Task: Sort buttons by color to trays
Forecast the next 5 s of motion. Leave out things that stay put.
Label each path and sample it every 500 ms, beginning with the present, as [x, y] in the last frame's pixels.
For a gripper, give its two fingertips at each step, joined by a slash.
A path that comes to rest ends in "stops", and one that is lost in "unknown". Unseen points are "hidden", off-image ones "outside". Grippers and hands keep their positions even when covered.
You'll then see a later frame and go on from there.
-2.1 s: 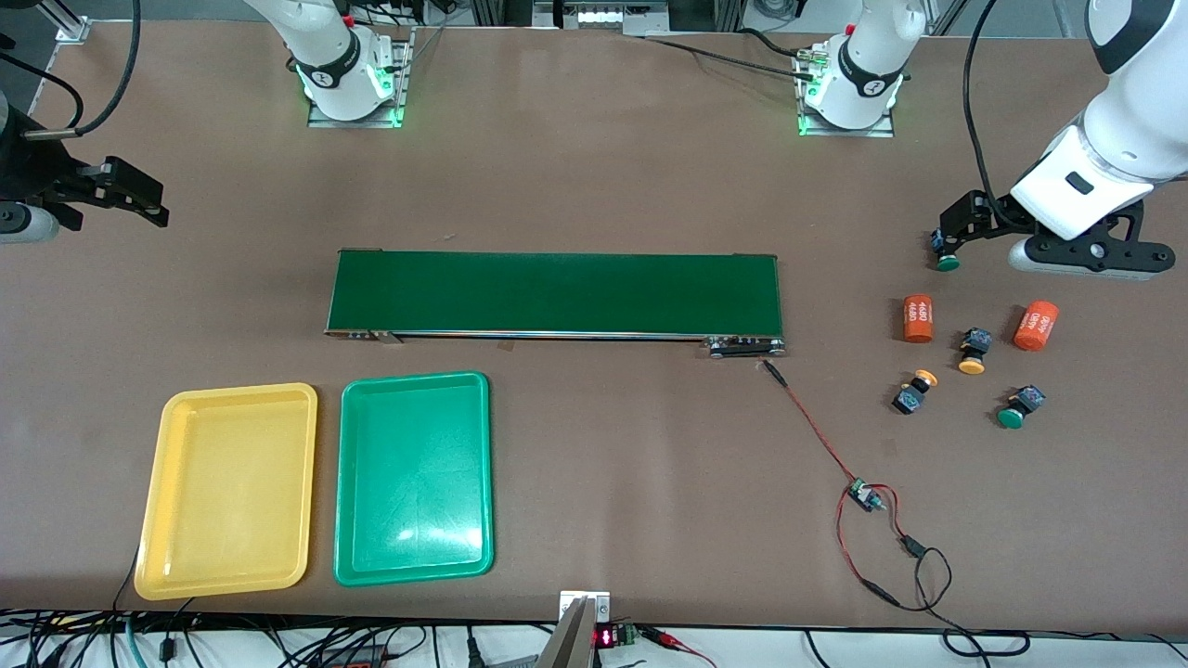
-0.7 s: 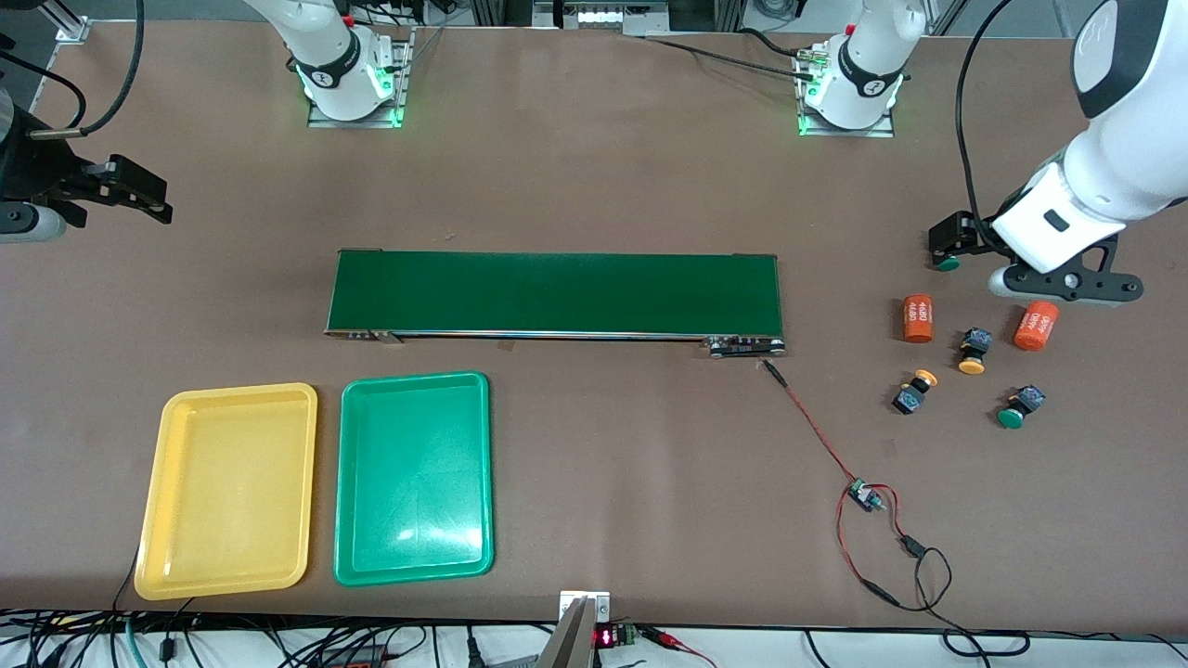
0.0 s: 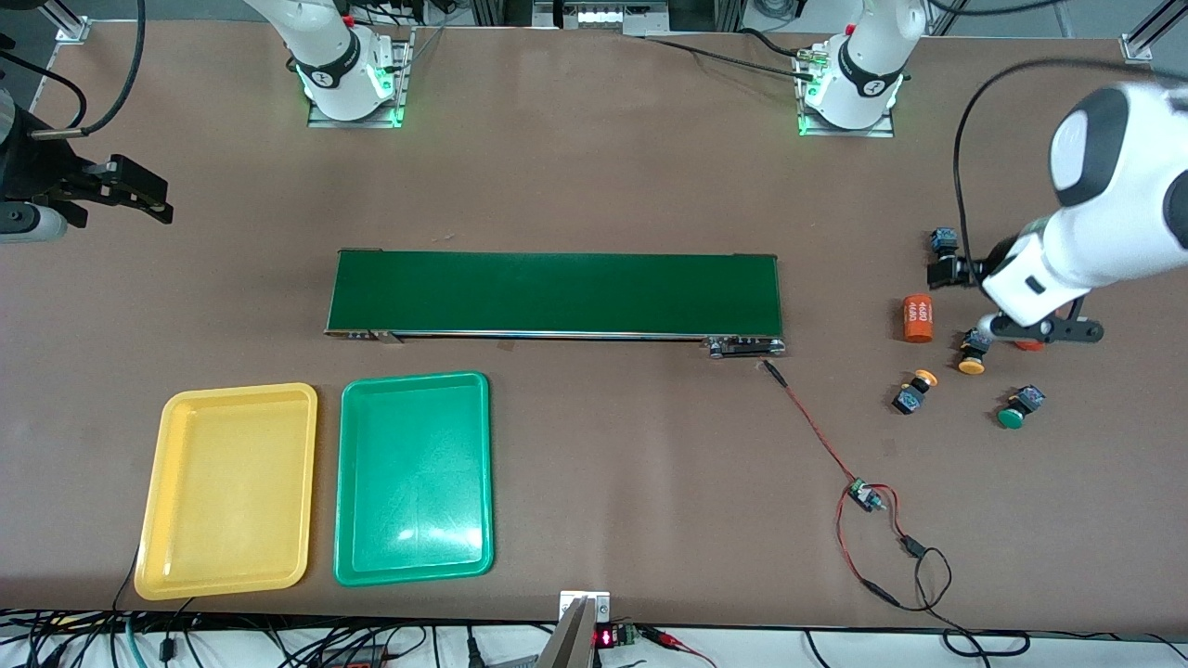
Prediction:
orange cylinder: [917, 319] [917, 319] [917, 319] [917, 319] [902, 306] hidden [728, 297] [716, 293] [704, 289] [692, 286] [681, 287]
robot's left gripper: [932, 284]/[993, 287] [912, 300]/[963, 304] [900, 316]/[946, 321] [905, 322]/[929, 327] [885, 305]/[910, 320] [781, 289]/[795, 313] [735, 290]/[740, 315] [725, 272]/[734, 322] [813, 288]/[838, 340] [896, 342]/[926, 392] [909, 382]/[946, 426]

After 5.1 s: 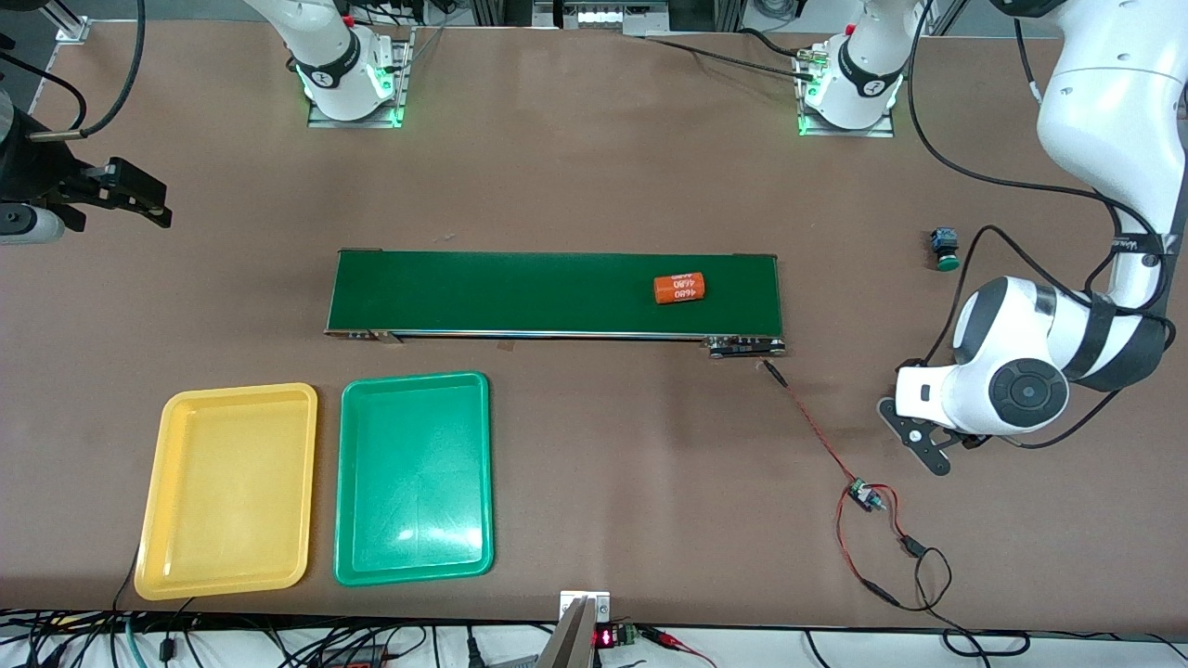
orange cylinder: [679, 288] [667, 289] [654, 289] [641, 289] [629, 289] [616, 288] [603, 288] [591, 288] [577, 288] [563, 288] [550, 288]
yellow push button: hidden hidden hidden hidden [827, 315] [762, 290] [713, 276] [703, 283] [691, 284] [677, 284] [664, 284]
robot's left gripper: [907, 383]/[946, 425] [902, 386]/[943, 418] [891, 385]/[918, 408] [879, 376]/[895, 391] [797, 312]/[817, 321] [718, 283]/[740, 286] [702, 288]/[728, 290] [714, 299]/[767, 301] [806, 332]/[862, 329] [917, 367]/[975, 382] [999, 381]/[1056, 407]
robot's right gripper: [86, 224]/[165, 221] [86, 224]/[165, 221] [86, 224]/[165, 221] [86, 226]/[165, 223] [87, 232]/[166, 229] [78, 233]/[158, 231] [73, 241]/[154, 239] [82, 249]/[161, 247] [142, 268]/[216, 262] stops

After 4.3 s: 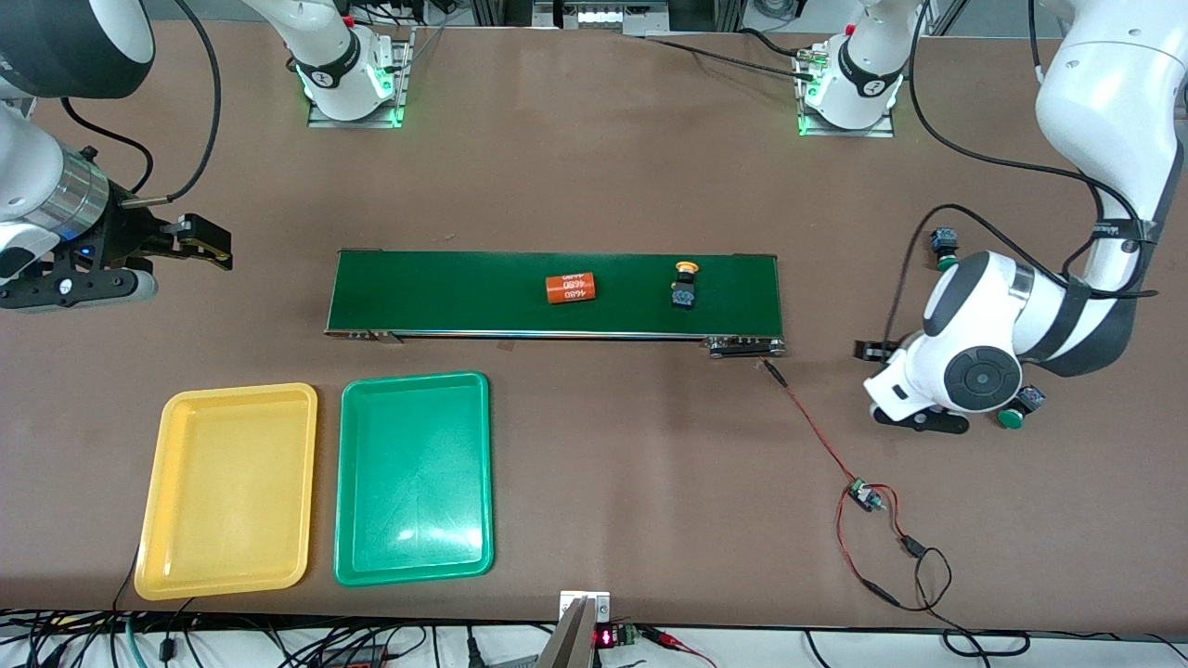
orange cylinder: [570, 288] [556, 288] [543, 288] [530, 288] [517, 288] [505, 288] [494, 288] [483, 288] [471, 287] [459, 286] [447, 286]
yellow push button: [683, 284] [670, 284] [658, 284] [645, 284] [633, 284] [620, 284] [609, 284] [598, 284] hidden hidden hidden
green push button: [1019, 406] hidden hidden hidden [1019, 406] hidden [1017, 412] hidden hidden [765, 299] [744, 294]
robot's left gripper: [867, 347]/[923, 352] [957, 376]/[1015, 398] [1012, 390]/[1066, 420] [994, 394]/[1040, 426] [1002, 391]/[1048, 422] [998, 388]/[1035, 416] [1007, 399]/[1026, 415] [1004, 384]/[1023, 402] [888, 344]/[908, 357] [784, 305]/[806, 310] [707, 282]/[730, 282]
robot's right gripper: [152, 271]/[226, 264] [150, 270]/[224, 263] [136, 267]/[210, 266] [124, 265]/[198, 266] [131, 267]/[204, 266] [224, 274]/[293, 271] [343, 287]/[408, 275] [454, 286]/[514, 286] [518, 274]/[572, 280] [534, 288]/[585, 298] [533, 292]/[583, 303]

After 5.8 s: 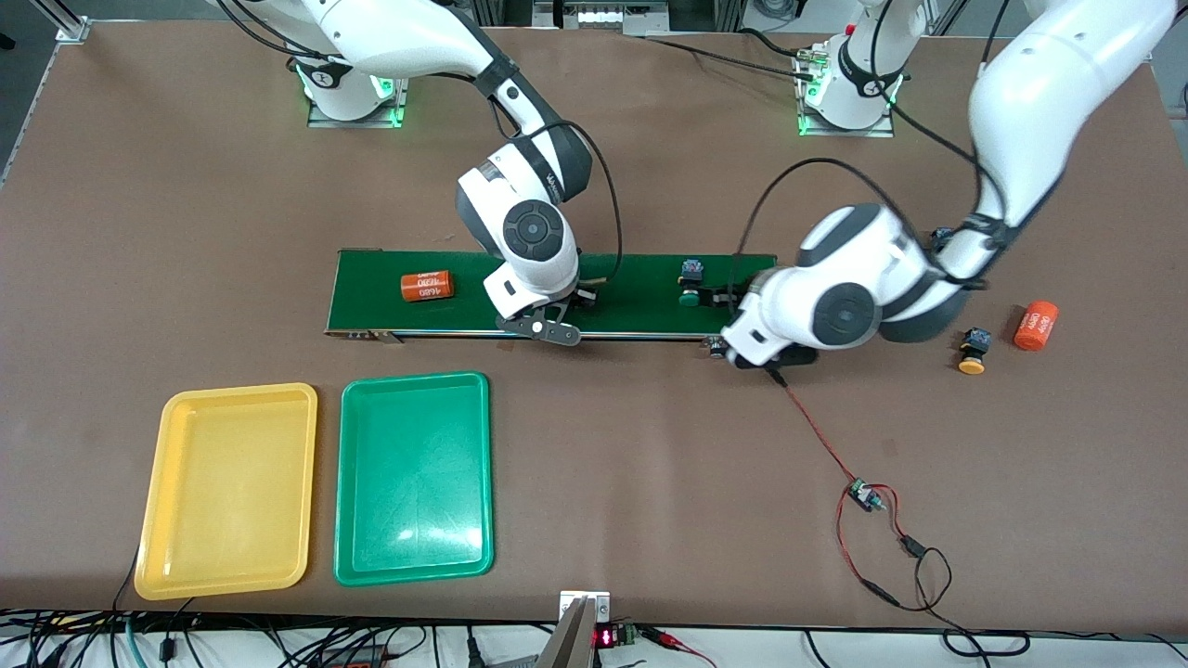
orange cylinder: [427, 286] [414, 286] [403, 286] [389, 286] [376, 284] [364, 284] [352, 284] [340, 286] [324, 294] [296, 321] [284, 332]
yellow push button: hidden hidden [408, 364] hidden hidden [262, 405] hidden [271, 429] stops
green push button: [691, 282] [678, 282] [665, 282] [653, 282] [640, 282] [627, 282] [615, 282] [602, 282] [591, 282] [577, 282] hidden
yellow push button: [973, 351] hidden [973, 351] [973, 351] [973, 351] [966, 354] [896, 329] [782, 305] [709, 297] [692, 299] [679, 301]
robot's left gripper: [707, 290]/[757, 287] [805, 316]/[861, 313] [913, 337]/[969, 345] [966, 344]/[1018, 357] [962, 341]/[987, 349] [961, 343]/[983, 350] [921, 325]/[945, 333] [775, 293]/[798, 298] [697, 290]/[719, 293] [688, 297]/[735, 301] [772, 319]/[828, 316]
robot's right gripper: [546, 301]/[568, 306] [547, 318]/[570, 323] [414, 387]/[438, 388] [303, 419]/[326, 410] [266, 427]/[283, 409] [275, 442]/[288, 421] [251, 449]/[287, 404] [334, 381]/[387, 353] [440, 330]/[497, 316] [482, 313]/[537, 305] [524, 290]/[577, 289]

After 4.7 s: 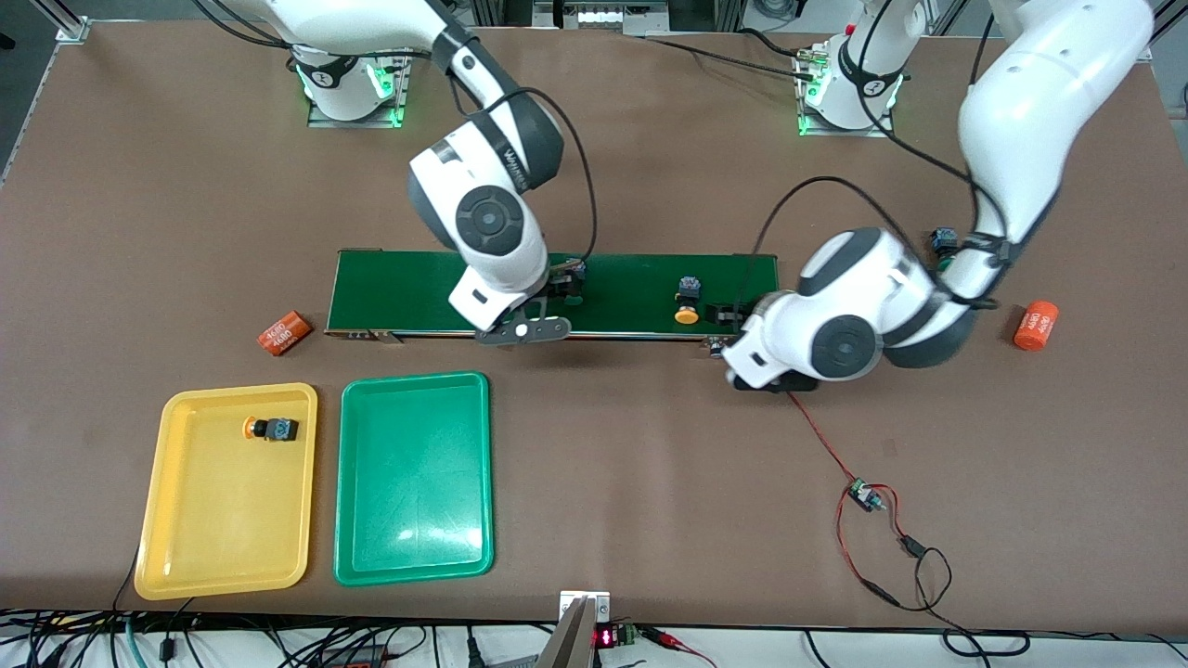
green push button: [572, 282] hidden hidden hidden hidden hidden hidden hidden [390, 429] stops
yellow push button: [687, 301] [674, 301] [662, 301] [649, 300] [636, 299] [624, 299] [611, 299] [598, 299] [586, 299] [574, 299] [563, 299]
orange cylinder: [1036, 325] hidden [1036, 325] [1037, 325] [1038, 325] [1039, 325] [1036, 325] [994, 321] [891, 310] hidden hidden
robot's left gripper: [715, 307]/[767, 308] [835, 329]/[890, 327] [949, 325]/[1008, 322] [1003, 324]/[1057, 329] [1019, 321]/[1069, 336] [1031, 322]/[1056, 333] [1028, 323]/[1052, 335] [994, 323]/[1019, 339] [845, 300]/[860, 324] [758, 297]/[764, 323] [730, 278]/[737, 325]
robot's right gripper: [500, 304]/[555, 299] [529, 287]/[580, 287] [522, 283]/[569, 285] [536, 283]/[557, 286] [523, 306]/[546, 310] [438, 373]/[462, 377] [394, 427]/[417, 427] [379, 433]/[402, 432] [357, 422]/[411, 419] [425, 351]/[481, 357] [469, 312]/[523, 319]

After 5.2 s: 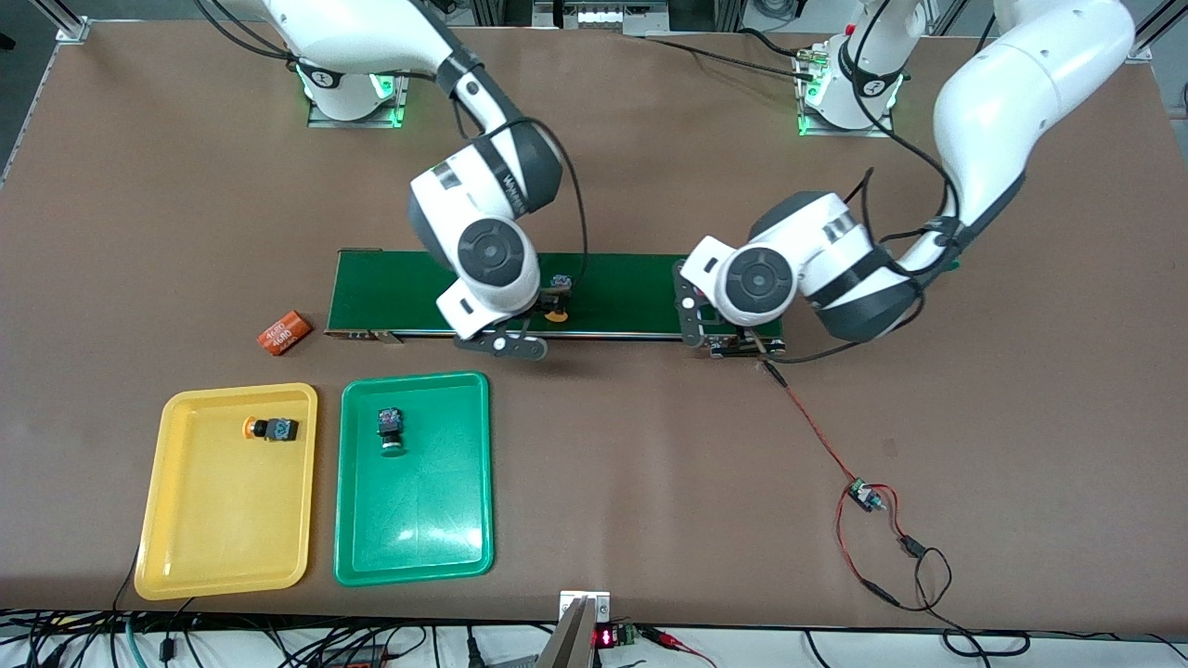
yellow push button: [559, 299] hidden hidden hidden hidden [364, 395] [294, 402] [224, 410] [215, 423] [210, 442] [217, 445]
orange cylinder: hidden [702, 277] [695, 291] [687, 299] [673, 292] [659, 284] [648, 284] [637, 284] [625, 284] [614, 284] [601, 284]
green push button: [945, 249] hidden [945, 249] [945, 249] [945, 249] [945, 249] [945, 249] [945, 249] [941, 253] [960, 284] [845, 295]
robot's left gripper: [734, 275]/[742, 327] [834, 315]/[858, 364] [932, 332]/[969, 372] [936, 333]/[977, 371] [958, 320]/[1004, 345] [968, 300]/[1019, 311] [923, 255]/[969, 267] [923, 236]/[967, 243] [930, 242]/[951, 246] [954, 275]/[976, 281] [838, 284]/[859, 292]
robot's right gripper: [487, 302]/[540, 310] [509, 287]/[560, 294] [517, 289]/[558, 295] [527, 292]/[549, 296] [465, 340]/[488, 343] [344, 389]/[367, 384] [271, 408]/[294, 397] [211, 407]/[230, 391] [197, 429]/[208, 409] [193, 450]/[203, 429] [185, 455]/[209, 411]

